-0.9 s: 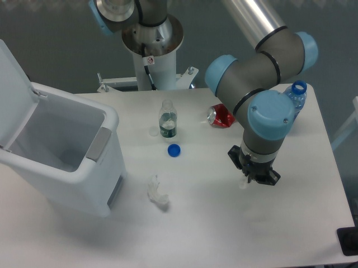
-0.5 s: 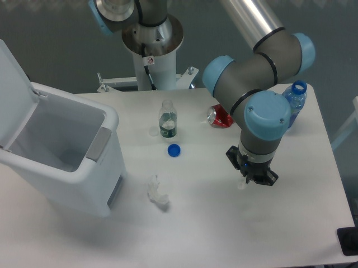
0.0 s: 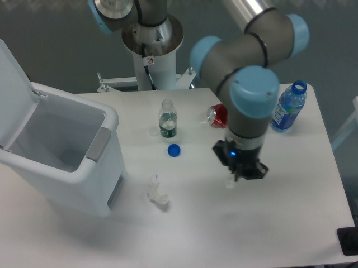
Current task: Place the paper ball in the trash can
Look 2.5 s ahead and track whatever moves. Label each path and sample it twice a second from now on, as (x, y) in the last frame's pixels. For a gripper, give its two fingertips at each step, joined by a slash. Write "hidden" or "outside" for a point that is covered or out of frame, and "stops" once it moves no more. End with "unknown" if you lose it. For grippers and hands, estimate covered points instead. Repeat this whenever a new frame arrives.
white paper ball: (231, 182) (171, 170) (105, 154) (56, 133) hidden hidden
black robot gripper: (233, 178)/(237, 181) (173, 167)/(178, 172) (108, 152)/(113, 157) (54, 132)/(60, 137) (44, 116)/(77, 139) (127, 133)/(167, 150)

